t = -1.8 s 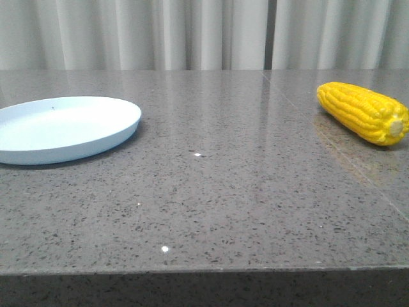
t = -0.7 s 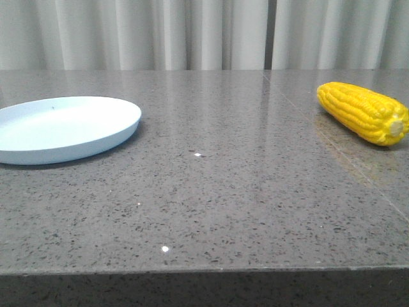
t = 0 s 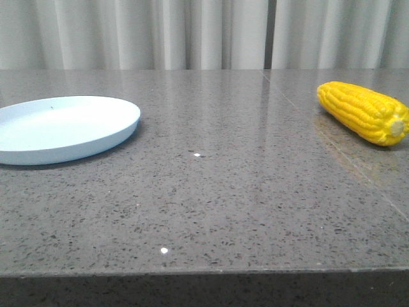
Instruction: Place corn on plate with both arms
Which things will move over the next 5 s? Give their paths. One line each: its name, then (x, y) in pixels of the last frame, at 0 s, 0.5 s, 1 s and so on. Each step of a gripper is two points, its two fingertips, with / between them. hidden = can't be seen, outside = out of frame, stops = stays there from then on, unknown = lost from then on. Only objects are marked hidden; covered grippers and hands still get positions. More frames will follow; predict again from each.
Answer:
light blue plate: (58, 130) (58, 130) (58, 130) (58, 130) (61, 130) (65, 130) (90, 129) (153, 128) (182, 130) stops
robot's left gripper: outside outside outside outside outside outside/(5, 120) (9, 90)/(11, 89) (109, 87)/(110, 86) (103, 99)/(122, 93) outside outside

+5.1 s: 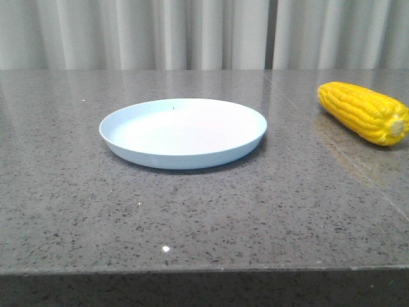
yellow corn cob: (364, 113) (364, 113) (364, 113) (364, 112) (364, 111) (330, 112) (270, 116) (211, 119) (183, 121) (169, 122) (168, 122)
robot's right gripper: outside outside outside (357, 72)/(408, 77) (342, 110)/(373, 113) (317, 54)/(349, 60) (184, 78)/(220, 86) (179, 119)/(214, 124) (198, 35)/(243, 50) (345, 9)/(345, 9) outside

